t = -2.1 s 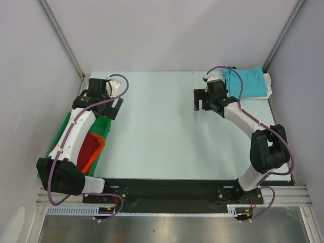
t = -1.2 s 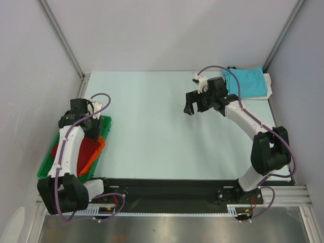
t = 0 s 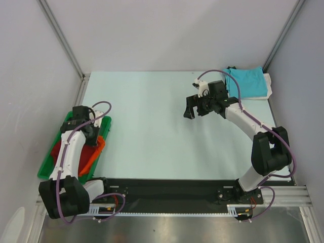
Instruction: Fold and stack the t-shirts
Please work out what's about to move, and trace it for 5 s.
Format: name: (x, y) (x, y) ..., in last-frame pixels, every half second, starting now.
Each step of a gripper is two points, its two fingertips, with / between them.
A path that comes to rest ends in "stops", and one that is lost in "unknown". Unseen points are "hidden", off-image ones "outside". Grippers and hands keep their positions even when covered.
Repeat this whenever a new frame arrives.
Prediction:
dark red t-shirt: (76, 151) (82, 141) (117, 110) (160, 107) (164, 129) (164, 129) (164, 129) (164, 128) (167, 125) stops
robot's left gripper: (92, 145)/(92, 145) (89, 121)/(89, 121) (113, 75)/(113, 75) (158, 78)/(158, 78) (140, 94)/(148, 101) (128, 107)/(137, 114) (124, 113)/(133, 120) (121, 112)/(130, 118) (119, 109)/(129, 115) (121, 95)/(130, 100) (118, 105)/(128, 111)
robot's right gripper: (184, 116)/(197, 111) (186, 109)/(199, 103) (190, 106)/(203, 101) (204, 98)/(216, 95) (190, 127)/(194, 119) (171, 149)/(169, 141) (168, 148)/(166, 140) (166, 141)/(166, 141) (163, 107)/(163, 107) (167, 75)/(169, 66) (167, 140)/(165, 130)

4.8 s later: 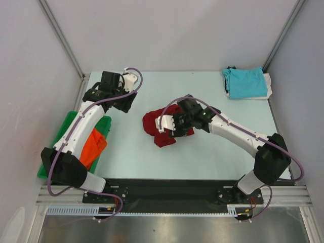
dark red t-shirt: (168, 125) (168, 125) (168, 125) (168, 124) (172, 121) (176, 118) (179, 116) (180, 117) (181, 118) (180, 117) (182, 112)
robot's left gripper: (120, 101)/(130, 107) (115, 108)/(126, 114) (113, 109)/(124, 114) (115, 104)/(125, 109) (116, 102)/(126, 107) (128, 95)/(137, 100) (152, 115)/(156, 118) (162, 134)/(165, 138) (158, 131)/(162, 136) (159, 129)/(159, 129) (153, 111)/(153, 111)
robot's right gripper: (172, 134)/(170, 124) (165, 144)/(162, 135) (163, 137)/(162, 132) (165, 135)/(165, 135) (164, 97)/(164, 97) (186, 34)/(186, 34) (195, 80)/(195, 80) (209, 78)/(209, 78) (209, 80)/(209, 80) (211, 79)/(211, 79) (211, 81)/(211, 81)

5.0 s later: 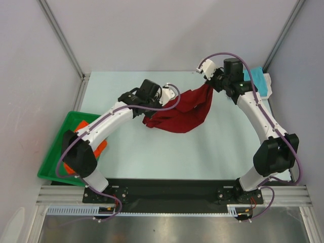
dark red t-shirt: (182, 112) (182, 129) (181, 132) (179, 135) (179, 137) (179, 137) (179, 137) (179, 137) (179, 137) (179, 135) (177, 125)
robot's left gripper: (153, 111)/(153, 111) (135, 109)/(135, 109) (141, 107)/(145, 111) (142, 112)/(146, 116) (144, 104)/(148, 108) (143, 108)/(148, 111) (145, 109)/(148, 112) (142, 109)/(146, 112) (145, 112)/(147, 114) (147, 108)/(147, 108) (141, 104)/(141, 104)
robot's right gripper: (211, 81)/(211, 81) (226, 95)/(226, 95) (230, 108)/(230, 108) (227, 108)/(227, 108) (226, 108)/(226, 108) (226, 107)/(226, 107) (225, 107)/(225, 107) (225, 107)/(225, 107) (225, 107)/(225, 107) (225, 106)/(225, 106) (235, 98)/(235, 98)

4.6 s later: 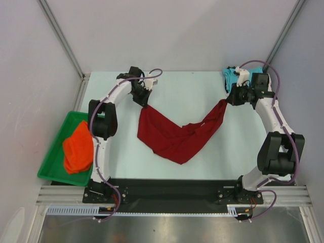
dark red t-shirt: (179, 134) (176, 121) (173, 109) (172, 103) (187, 122) stops
robot's left gripper: (147, 108)/(147, 108) (138, 104)/(138, 104) (127, 73)/(127, 73) (131, 93)/(131, 93) (145, 116)/(145, 116) (144, 112)/(144, 112) (144, 109)/(144, 109) stops
robot's right gripper: (227, 101)/(227, 101) (236, 107)/(236, 107) (242, 94)/(242, 94) (230, 118)/(233, 116) (215, 106)/(218, 105) (224, 117)/(226, 115) (225, 131)/(227, 128) (222, 132)/(224, 130) (221, 130)/(223, 128) (220, 131)/(222, 129) (220, 132)/(221, 130)

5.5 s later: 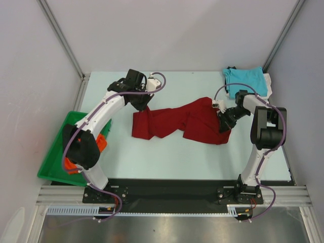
dark red t-shirt: (187, 123) (186, 122) (186, 121) (186, 121) (186, 121) (186, 121) (183, 117) (177, 108) (181, 125) (182, 127) (182, 129)
robot's left gripper: (146, 108)/(146, 108) (145, 102)/(145, 102) (146, 102)/(146, 102) (147, 103)/(147, 103) (148, 104)/(148, 104) (148, 103)/(148, 103) (145, 103)/(145, 103) (137, 80)/(137, 80) (136, 84)/(136, 84) (143, 95)/(143, 95) (143, 96)/(143, 96)
robot's right gripper: (220, 132)/(220, 132) (222, 112)/(223, 111) (223, 131)/(226, 130) (221, 134)/(223, 133) (221, 132)/(222, 131) (219, 132)/(220, 131) (220, 125)/(220, 125) (223, 93)/(223, 93) (221, 128)/(221, 128) (217, 136)/(217, 136) (217, 136)/(219, 135)

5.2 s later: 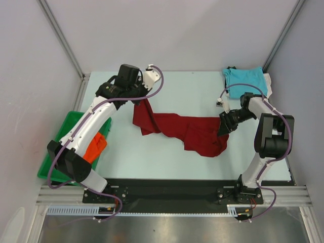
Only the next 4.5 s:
dark red t-shirt: (182, 130) (182, 130) (183, 127) (178, 115) (171, 100) (179, 106) (187, 121) (189, 124) (185, 84) (187, 92)
robot's left gripper: (143, 96)/(143, 96) (143, 96)/(143, 96) (142, 96)/(142, 96) (122, 67)/(122, 67) (100, 51)/(100, 51) (65, 69)/(65, 69) (76, 73)/(76, 73) (123, 79)/(123, 79) (116, 50)/(116, 50) (88, 62)/(88, 62)
robot's right gripper: (217, 135)/(219, 134) (217, 133)/(218, 132) (220, 127)/(220, 127) (241, 80)/(241, 80) (261, 58)/(261, 58) (296, 66)/(296, 66) (316, 39)/(316, 39) (269, 49)/(269, 49) (279, 32)/(279, 32) (307, 50)/(307, 50)

